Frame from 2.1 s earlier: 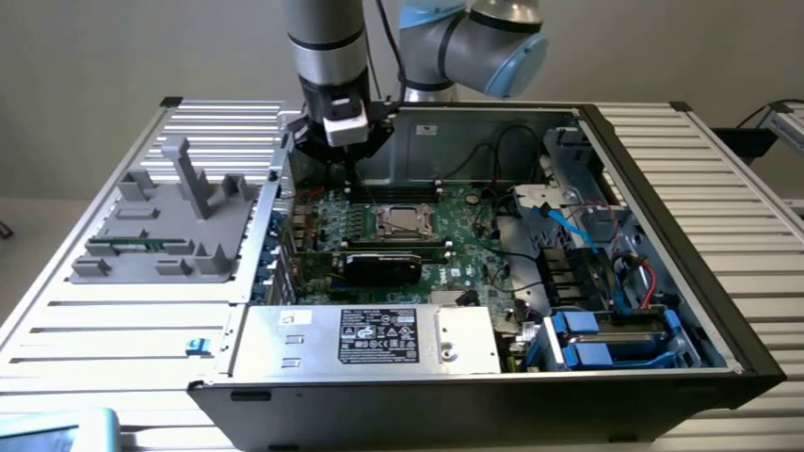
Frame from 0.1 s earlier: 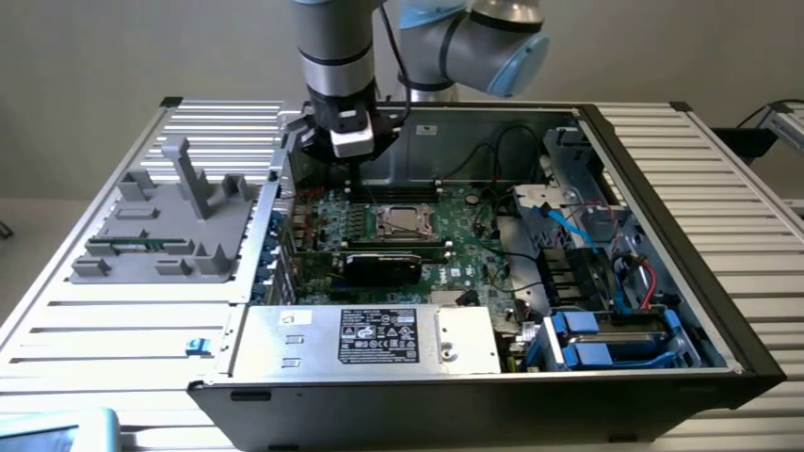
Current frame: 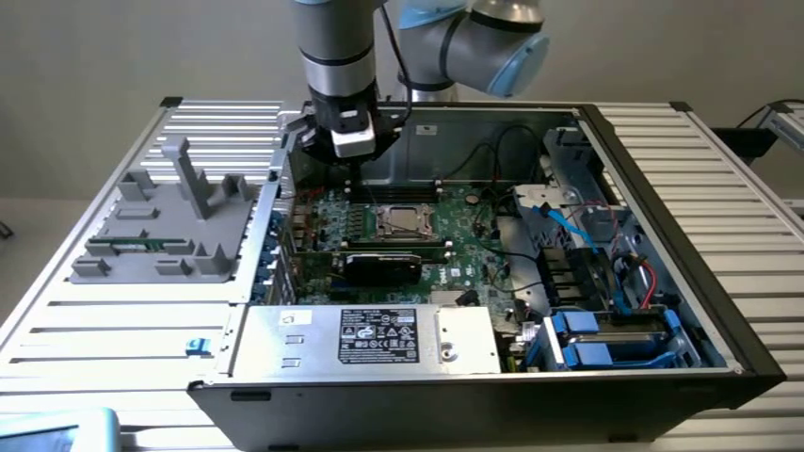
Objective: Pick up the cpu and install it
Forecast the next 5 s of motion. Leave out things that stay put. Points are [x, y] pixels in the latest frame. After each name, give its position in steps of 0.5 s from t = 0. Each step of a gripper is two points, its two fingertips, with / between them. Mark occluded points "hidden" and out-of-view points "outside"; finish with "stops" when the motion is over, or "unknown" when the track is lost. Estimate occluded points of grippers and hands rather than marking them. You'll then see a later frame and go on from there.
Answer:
thin metal CPU socket lever: [369, 190] [374, 187] [377, 186] [381, 186] [386, 186] [392, 188] stops
gripper: [356, 176]/[357, 176] [361, 176]/[362, 176] [366, 175]/[367, 175] [371, 175]/[371, 175] [374, 175]/[375, 175] [374, 175]/[375, 175] [375, 175]/[376, 175] stops

